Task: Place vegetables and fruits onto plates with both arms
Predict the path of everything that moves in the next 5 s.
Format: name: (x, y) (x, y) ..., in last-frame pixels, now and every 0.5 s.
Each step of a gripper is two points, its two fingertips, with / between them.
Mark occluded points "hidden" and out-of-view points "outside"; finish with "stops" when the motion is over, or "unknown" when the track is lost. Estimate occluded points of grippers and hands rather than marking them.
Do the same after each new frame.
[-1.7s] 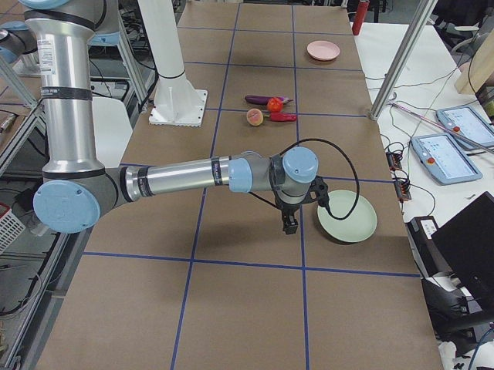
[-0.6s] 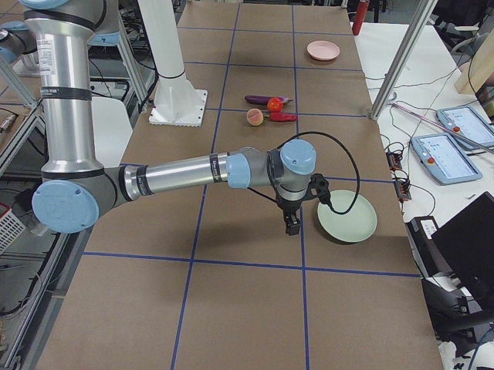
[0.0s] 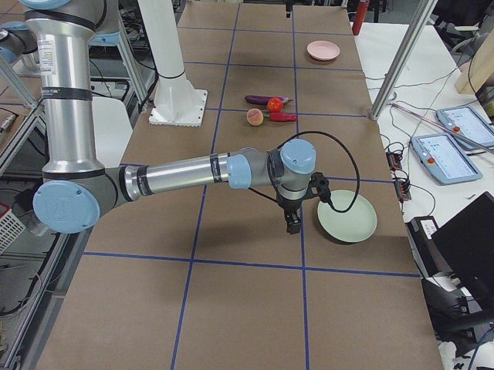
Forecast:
purple eggplant: (267, 100) (267, 100) (267, 100) (267, 100) (267, 100) (267, 100) (267, 100) (267, 99) (283, 83) (301, 64) (319, 45)
robot's left gripper: (289, 13)/(287, 19) (285, 41)/(283, 48) (274, 66)/(272, 74) (271, 81)/(270, 90) (271, 86)/(269, 96) (268, 91)/(265, 101) (263, 96)/(260, 106) (262, 100)/(260, 105) (273, 86)/(272, 90) (294, 59)/(294, 63) (313, 46)/(314, 50)
robot's right gripper: (282, 206)/(290, 230) (282, 205)/(290, 229) (281, 204)/(289, 228) (281, 203)/(289, 227) (281, 202)/(289, 226) (281, 202)/(289, 225) (280, 202)/(289, 225) (280, 196)/(290, 218) (281, 183)/(293, 204) (281, 161)/(287, 181) (279, 131)/(279, 150)

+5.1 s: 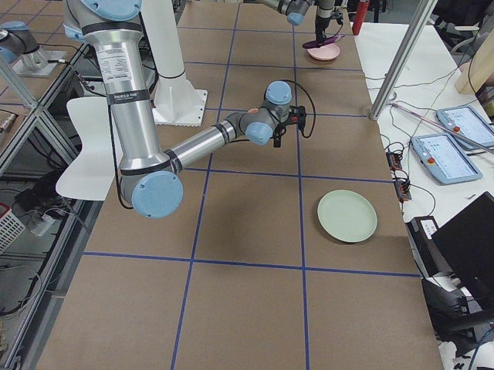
peach: hidden hidden (255, 117) (255, 117) (255, 117) (255, 117) (255, 117) (255, 117) (259, 115) (262, 113) (280, 125)
robot's left gripper: (315, 45)/(316, 49) (319, 45)/(320, 49) (321, 42)/(323, 48) (323, 36)/(327, 44) (325, 35)/(329, 43) (325, 35)/(329, 43) (325, 35)/(329, 43) (324, 35)/(329, 43) (324, 35)/(328, 43) (323, 40)/(328, 47) (313, 55)/(321, 61)
robot's right gripper: (277, 127)/(277, 146) (266, 112)/(265, 129) (260, 103)/(257, 120) (253, 106)/(250, 121) (252, 110)/(249, 125) (253, 107)/(250, 121) (253, 106)/(250, 120) (254, 108)/(252, 123) (256, 111)/(253, 124) (259, 108)/(256, 121) (278, 105)/(274, 119)

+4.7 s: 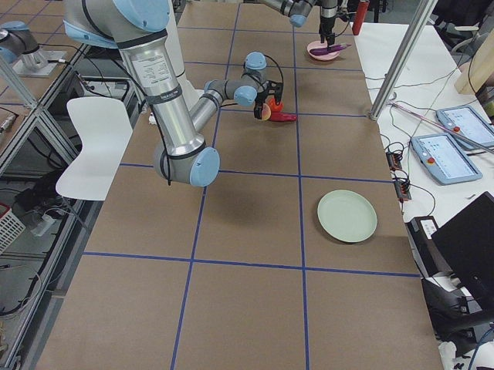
red chili pepper: (282, 117) (282, 117) (282, 117) (282, 117) (281, 117) (281, 117) (280, 117) (281, 117) (288, 112) (299, 98) (314, 72)
peach: (263, 112) (290, 134) (317, 156) (335, 176) (338, 191) (340, 206) (341, 217) (339, 222) stops
robot's left gripper: (321, 45)/(327, 52) (306, 64)/(314, 69) (291, 79)/(301, 85) (288, 88)/(296, 96) (291, 96)/(295, 105) (291, 105)/(294, 115) (287, 110)/(291, 120) (284, 115)/(286, 123) (286, 118)/(287, 122) (303, 103)/(304, 106) (320, 77)/(322, 79)
robot's right gripper: (264, 105)/(260, 119) (290, 111)/(287, 125) (320, 141)/(318, 156) (339, 173)/(338, 188) (345, 193)/(343, 209) (343, 203)/(341, 218) (343, 202)/(342, 219) (348, 194)/(348, 212) (349, 185)/(349, 203) (335, 156)/(335, 174) (312, 125)/(307, 141)

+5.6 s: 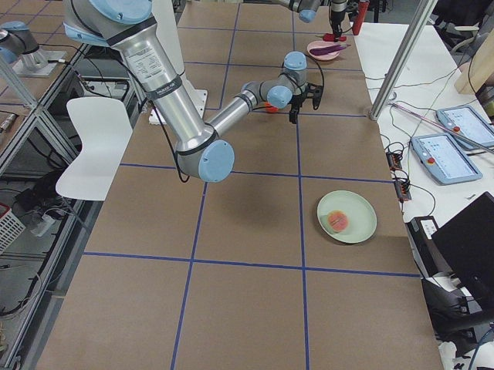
red chili pepper: (333, 38) (328, 33) (323, 37) (320, 45) stops
red pomegranate: (272, 105) (272, 105) (272, 105) (272, 105) (272, 105) (272, 105) (272, 105) (272, 105) (283, 110) (304, 118) (334, 159)
robot's left gripper: (333, 40)/(334, 43) (327, 31)/(329, 34) (323, 34)/(325, 37) (321, 37)/(324, 43) (324, 35)/(328, 44) (327, 32)/(332, 40) (327, 30)/(333, 38) stops
robot's right gripper: (300, 108)/(295, 123) (293, 105)/(288, 120) (285, 102)/(279, 117) (281, 97)/(276, 112) (281, 94)/(275, 108) (276, 96)/(271, 110) (274, 95)/(268, 108) (274, 97)/(268, 110) (277, 98)/(272, 109) (304, 111)/(300, 123) (333, 150)/(332, 163)

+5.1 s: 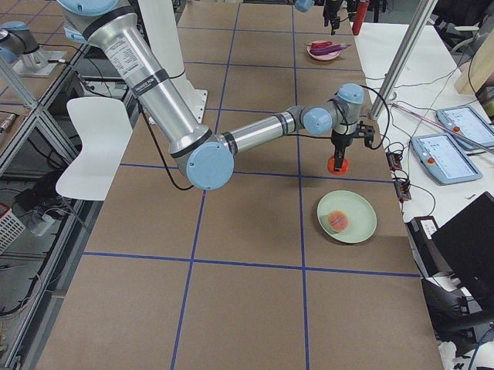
red pomegranate: (338, 165) (345, 187) (347, 198) stops
robot's left gripper: (325, 28)/(331, 36) (325, 28)/(331, 36) (321, 24)/(326, 32) (301, 16)/(304, 23) (285, 11)/(284, 18) (278, 8)/(274, 15) outside/(274, 8) outside/(275, 1) stops
robot's right gripper: (336, 158)/(335, 171) (345, 190)/(345, 204) (350, 187)/(350, 205) (334, 188)/(334, 209) (309, 185)/(309, 208) (296, 191)/(300, 214) (293, 196)/(299, 220) (291, 200)/(298, 224) (290, 202)/(297, 227) (287, 206)/(294, 231) (286, 207)/(292, 232)

